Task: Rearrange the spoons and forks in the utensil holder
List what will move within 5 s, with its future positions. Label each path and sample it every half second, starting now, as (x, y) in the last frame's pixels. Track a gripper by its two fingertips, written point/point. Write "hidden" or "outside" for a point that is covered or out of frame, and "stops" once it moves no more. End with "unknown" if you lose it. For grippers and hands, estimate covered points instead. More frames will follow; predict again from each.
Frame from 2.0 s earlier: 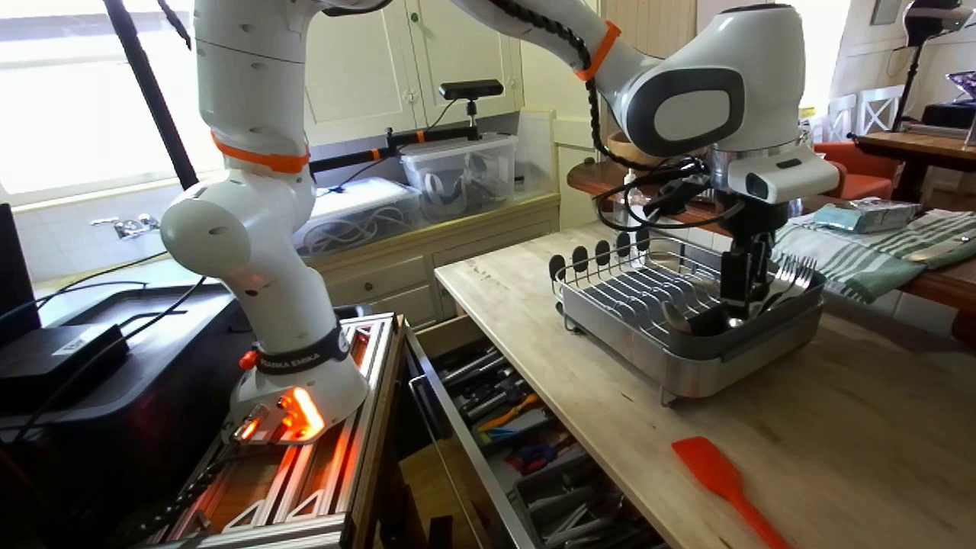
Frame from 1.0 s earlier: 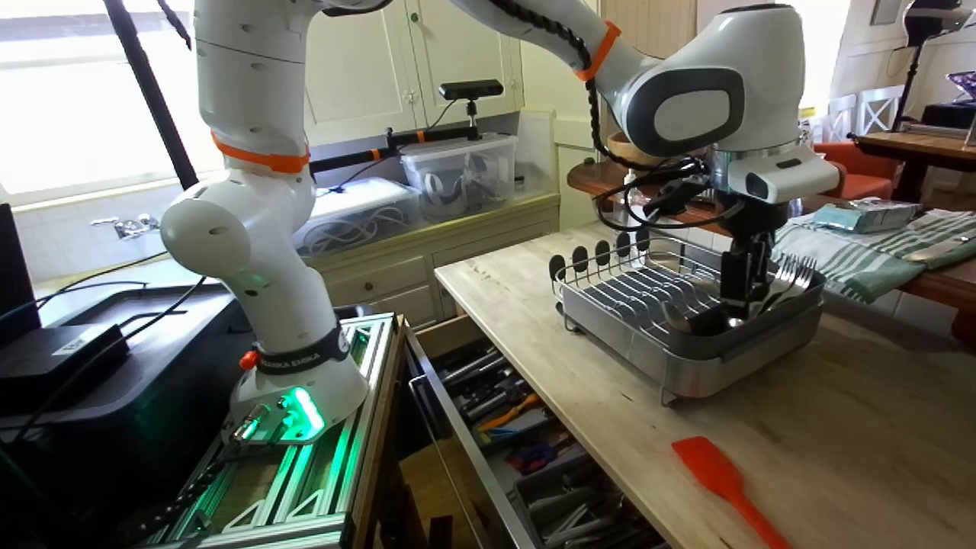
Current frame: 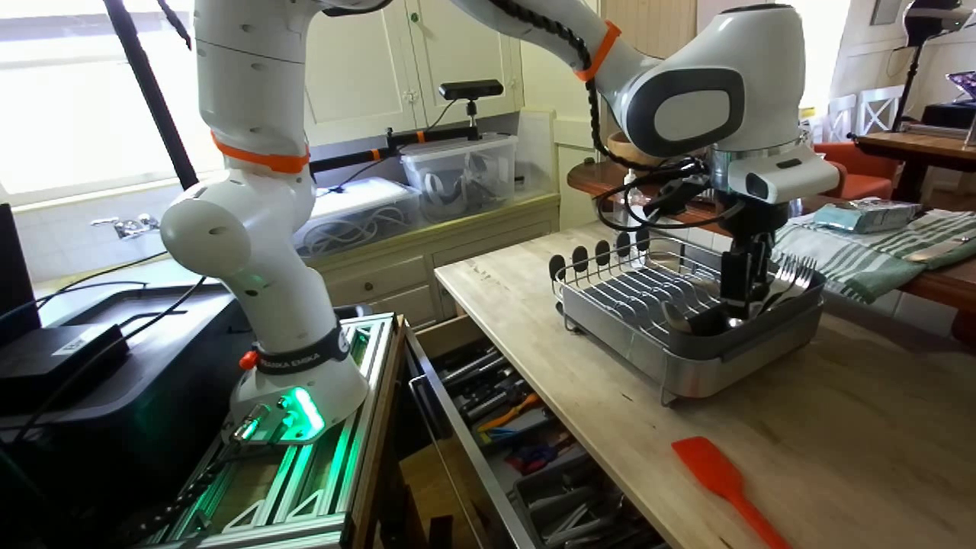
gripper: (740, 318)/(756, 284) (740, 318)/(756, 284) (745, 317)/(758, 283) (750, 313)/(752, 282) (754, 323)/(765, 292) (750, 328)/(765, 300) (750, 334)/(766, 306) (755, 336)/(768, 310) (744, 335)/(753, 314) (734, 333)/(741, 316) (710, 335)/(716, 320)

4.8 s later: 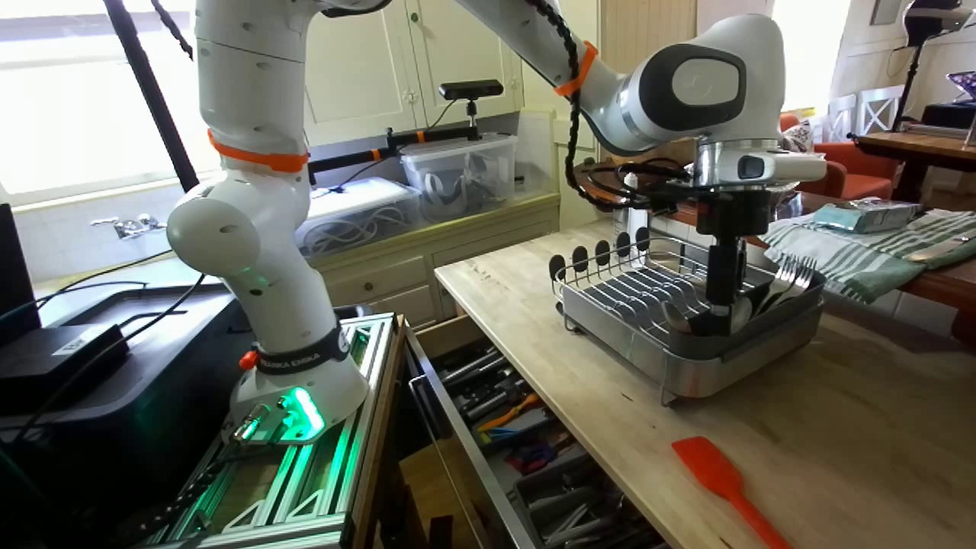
gripper: (722, 335)/(728, 319) (698, 334)/(704, 321) (701, 337)/(708, 324) (709, 336)/(715, 321) (736, 319)/(748, 294) (740, 316)/(755, 287) (741, 325)/(755, 293) (744, 332)/(756, 299) (741, 338)/(748, 307) (737, 341)/(740, 312) (738, 341)/(736, 316)

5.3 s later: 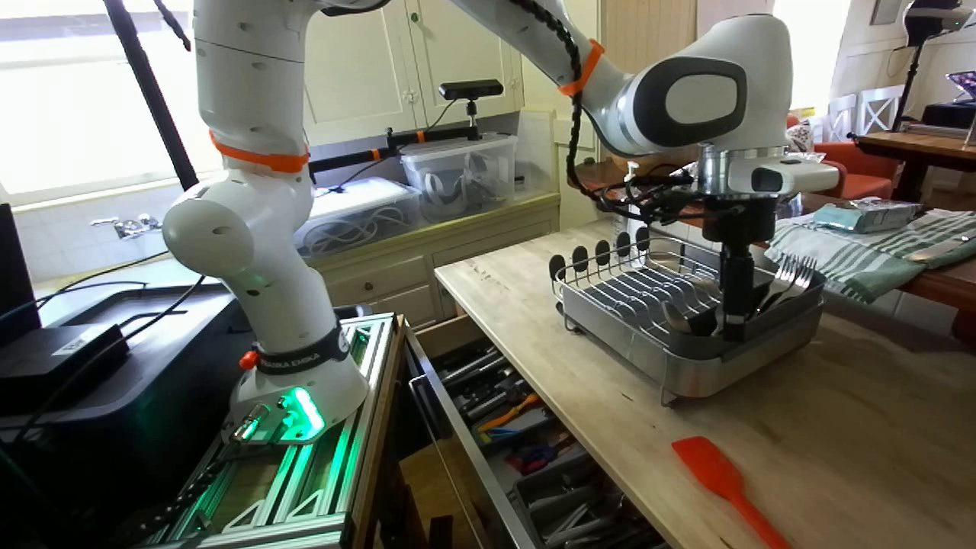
gripper: (734, 340)/(730, 315) (731, 343)/(722, 321) (732, 342)/(720, 323) (723, 340)/(712, 323) (710, 342)/(699, 327) (705, 343)/(695, 328) (712, 327)/(705, 310) (718, 315)/(727, 290) (739, 318)/(760, 292) (741, 328)/(762, 301) (741, 333)/(761, 306)

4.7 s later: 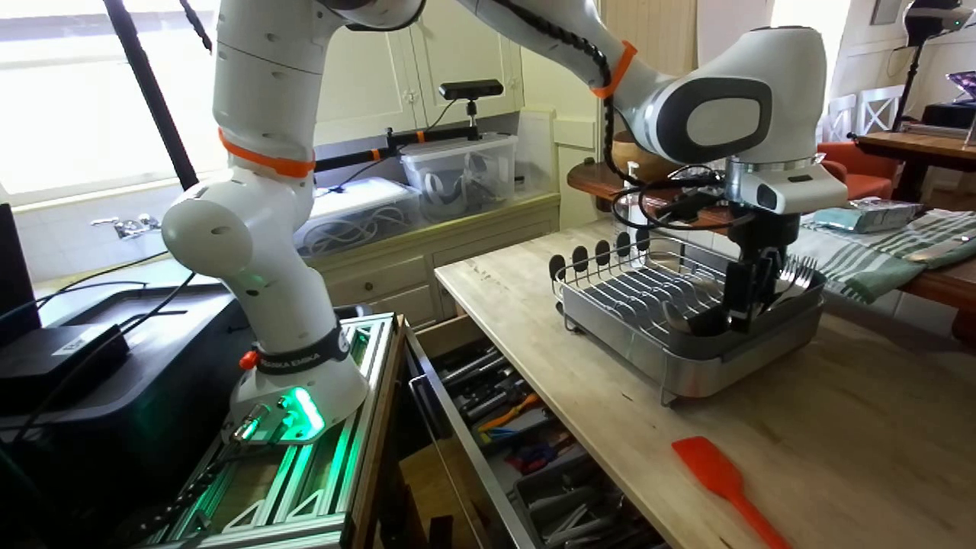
gripper: (741, 331)/(762, 305) (739, 334)/(757, 307) (736, 334)/(748, 309) (727, 335)/(735, 316) (713, 333)/(721, 320) (700, 324)/(710, 316) (698, 324)/(711, 317) (702, 321)/(715, 313) (735, 311)/(746, 295) (746, 309)/(761, 285) (747, 325)/(761, 299)

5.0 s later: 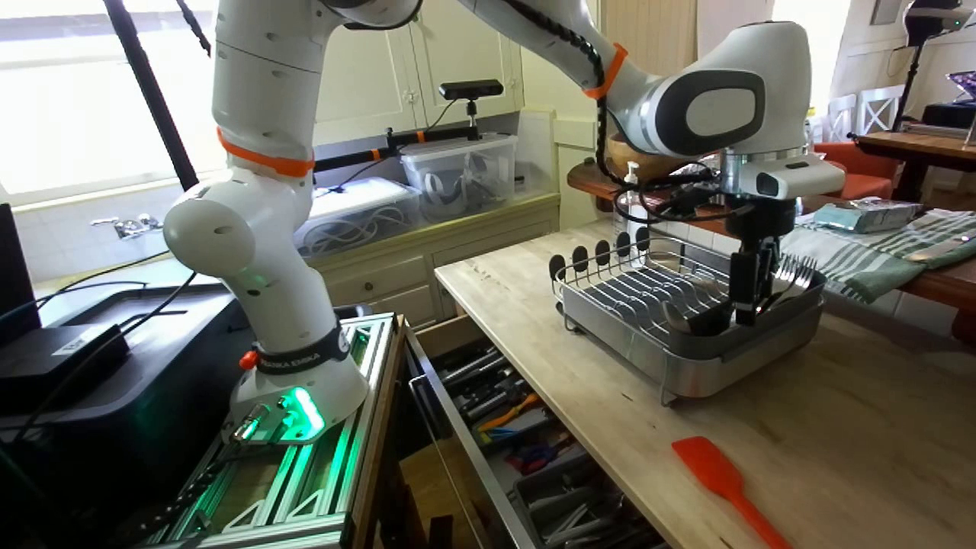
gripper: (747, 325)/(761, 299) (747, 332)/(758, 307) (749, 332)/(758, 309) (753, 323)/(762, 300) (746, 309)/(754, 287) (678, 316)/(688, 295) (617, 332)/(635, 308) (631, 333)/(647, 305) (635, 334)/(651, 306) (641, 341)/(656, 313) (657, 348)/(672, 319)

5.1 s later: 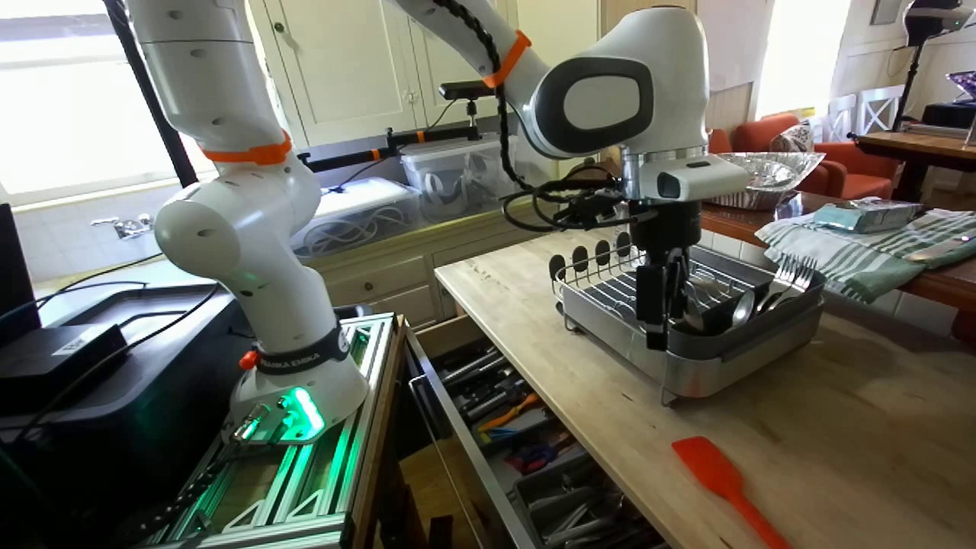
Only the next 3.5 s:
silver spoon: (694, 319) (707, 317) hidden hidden hidden (726, 317) stops
gripper: (659, 349)/(674, 319) (686, 349)/(700, 318) (714, 350)/(731, 316) (737, 341)/(753, 307) (748, 327)/(761, 294) (746, 319)/(758, 286) (749, 303)/(758, 270) (734, 279)/(730, 251)

